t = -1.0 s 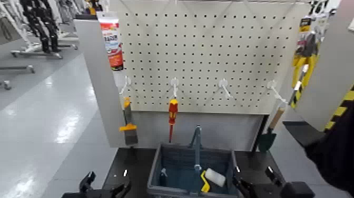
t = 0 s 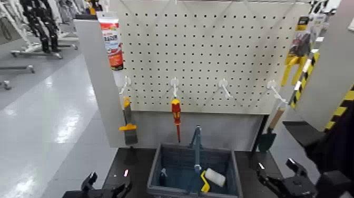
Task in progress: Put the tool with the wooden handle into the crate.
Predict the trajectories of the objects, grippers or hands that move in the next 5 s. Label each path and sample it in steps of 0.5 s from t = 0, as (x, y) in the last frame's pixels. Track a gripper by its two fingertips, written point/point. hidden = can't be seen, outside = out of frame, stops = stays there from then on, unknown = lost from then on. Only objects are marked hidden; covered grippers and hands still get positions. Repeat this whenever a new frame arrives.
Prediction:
robot's right gripper: (257, 169)/(287, 163) (273, 162)/(301, 153) (283, 153)/(307, 142) (283, 145)/(304, 133) (276, 137)/(294, 125) (268, 134)/(284, 122) (264, 126)/(275, 117) (266, 121)/(267, 120) (266, 121)/(267, 120) (269, 118)/(270, 117) (267, 116)/(268, 115)

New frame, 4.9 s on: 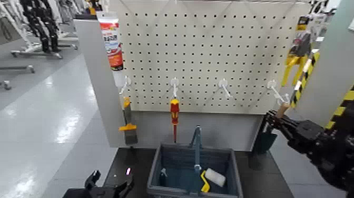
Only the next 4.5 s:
green trowel with wooden handle: (270, 130) (261, 130) (242, 138) (228, 149) (215, 156) (206, 163) (199, 175) (191, 186) stops
robot's right gripper: (268, 116)/(269, 115) (260, 115)/(261, 114) (244, 125)/(245, 124) (230, 137)/(231, 136) (218, 142)/(219, 142) (210, 147)/(211, 147) (211, 148)/(219, 149) (217, 148)/(234, 149) (227, 149)/(251, 149) (237, 162)/(266, 162)

